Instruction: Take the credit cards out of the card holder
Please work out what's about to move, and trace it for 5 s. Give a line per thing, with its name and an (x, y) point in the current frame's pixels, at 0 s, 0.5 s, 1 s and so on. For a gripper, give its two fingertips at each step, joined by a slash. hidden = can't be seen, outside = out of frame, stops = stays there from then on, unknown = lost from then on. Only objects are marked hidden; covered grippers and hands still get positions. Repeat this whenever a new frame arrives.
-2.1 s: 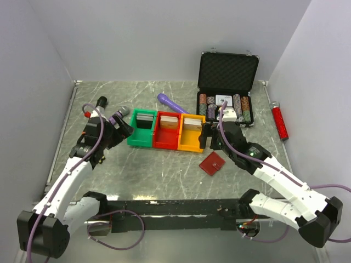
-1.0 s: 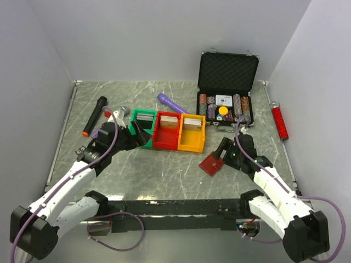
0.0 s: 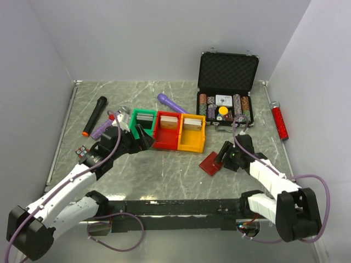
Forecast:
red card holder: (212, 163) (203, 169) (191, 179) (185, 183) (185, 183) (184, 184) (183, 183) (180, 179) (174, 168) (171, 170) (169, 169)
robot's left gripper: (139, 143)/(154, 140) (143, 149)/(158, 147) (159, 171)/(174, 174) (166, 176)/(179, 179) (174, 179)/(180, 180) (173, 179)/(179, 180) (169, 176)/(180, 179) (163, 166)/(174, 170) (161, 160)/(166, 166) (160, 157)/(163, 165) (164, 160)/(166, 167)
robot's right gripper: (214, 160)/(224, 166) (208, 166)/(214, 169) (193, 178)/(200, 179) (187, 178)/(196, 179) (188, 178)/(195, 179) (190, 178)/(190, 178) (188, 177)/(188, 177) (184, 173)/(184, 173) (177, 161)/(177, 161) (174, 164)/(174, 164) (173, 162)/(173, 162)

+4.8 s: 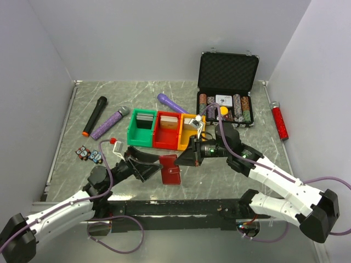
red card holder: (170, 169) (169, 168) (171, 157) (172, 150) (172, 143) (171, 143) (168, 143) (166, 143) (165, 143) stops
robot's left gripper: (160, 157)/(162, 165) (165, 161)/(165, 165) (166, 154)/(166, 154) (165, 137)/(166, 137) (167, 137)/(167, 137) (166, 138)/(166, 138) (162, 138)/(163, 138) (161, 137)/(161, 137) (160, 138)/(160, 138) stops
robot's right gripper: (174, 162)/(174, 162) (173, 161)/(173, 161) (172, 149)/(181, 143) (177, 138)/(191, 132) (173, 137)/(182, 132) (168, 140)/(177, 135) (165, 141)/(174, 137) (165, 140)/(171, 136) (165, 139)/(168, 137) (166, 138)/(166, 138) (165, 139)/(165, 139)

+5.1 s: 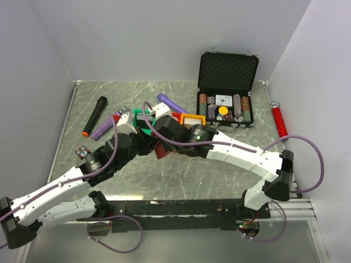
red card holder: (163, 144) (161, 145) (161, 144) (165, 148) (169, 152) (172, 155) (172, 156) (172, 156) (172, 155) (173, 154) (174, 153)
robot's left gripper: (158, 139)/(158, 139) (156, 139)/(156, 139) (156, 140)/(156, 140) (159, 143)/(160, 143) (155, 144)/(155, 144) (167, 150)/(167, 150) (167, 151)/(167, 151) (167, 151)/(167, 151) (167, 150)/(167, 151) (169, 148)/(167, 151) (171, 146)/(165, 153)
robot's right gripper: (166, 139)/(166, 139) (170, 141)/(170, 141) (178, 140)/(178, 140) (188, 139)/(199, 135) (189, 140)/(197, 134) (185, 142)/(190, 137) (183, 148)/(188, 142) (183, 148)/(188, 142) (179, 150)/(183, 145) (177, 153)/(177, 153) (180, 145)/(180, 145)

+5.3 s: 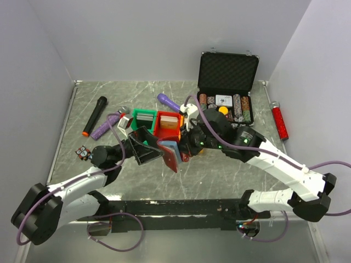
red card holder: (172, 153) (171, 152) (169, 155) (166, 158) (164, 158) (163, 159) (164, 160) (165, 160) (167, 160) (168, 159) (171, 163)
robot's left gripper: (170, 145)/(164, 153) (166, 142)/(163, 151) (165, 150)/(163, 157) (159, 153)/(157, 162) (158, 156)/(156, 164) (157, 158)/(155, 165) (156, 158)/(154, 166) (156, 159)/(154, 166) (156, 160)/(155, 164) (156, 159)/(156, 159) (161, 159)/(161, 159)
robot's right gripper: (177, 148)/(177, 148) (179, 146)/(179, 146) (177, 152)/(177, 152) (177, 154)/(177, 154) (176, 154)/(176, 154) (174, 156)/(174, 156) (174, 156)/(174, 156) (174, 157)/(174, 157) (174, 156)/(174, 156) (175, 157)/(175, 157) (177, 163)/(183, 161)

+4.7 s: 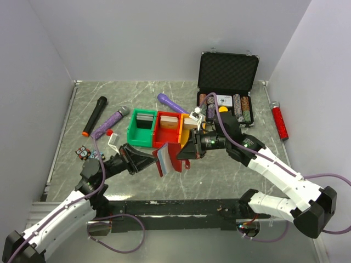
red card holder: (169, 158) (172, 166) (172, 171) (171, 172) (171, 172) (171, 172) stops
robot's left gripper: (157, 158)/(157, 158) (161, 162)/(161, 162) (159, 169)/(159, 169) (154, 169)/(155, 169) (151, 169)/(154, 168) (143, 162)/(150, 160) (146, 155)/(151, 152) (155, 155)/(157, 154) (163, 166)/(165, 165) (160, 169)/(160, 169) (157, 169)/(157, 169)
robot's right gripper: (176, 157)/(176, 157) (179, 161)/(186, 159) (181, 164)/(187, 162) (182, 170)/(186, 169) (173, 175)/(177, 173) (162, 178)/(167, 174) (161, 181)/(166, 177) (162, 185)/(168, 181) (161, 184)/(167, 179) (173, 170)/(178, 166) (177, 174)/(182, 171)

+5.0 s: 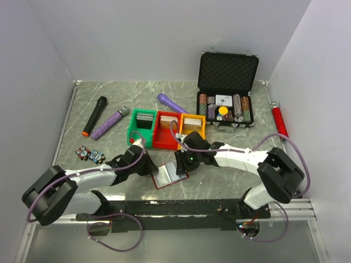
robot's left gripper: (157, 169)/(157, 169) (157, 169)/(157, 169) (157, 169)/(157, 169) (155, 168)/(156, 168) (153, 169)/(154, 168) (145, 167)/(149, 166) (154, 166)/(158, 166) (160, 170)/(162, 170) (159, 173)/(160, 173) (158, 169)/(159, 169) (156, 164)/(160, 163)
robot's right gripper: (177, 174)/(182, 171) (176, 175)/(183, 172) (176, 174)/(182, 172) (168, 177)/(173, 174) (164, 178)/(170, 175) (175, 173)/(177, 172) (178, 169)/(184, 166) (167, 171)/(170, 170) (174, 174)/(177, 172) (176, 175)/(179, 174) (180, 175)/(188, 171)

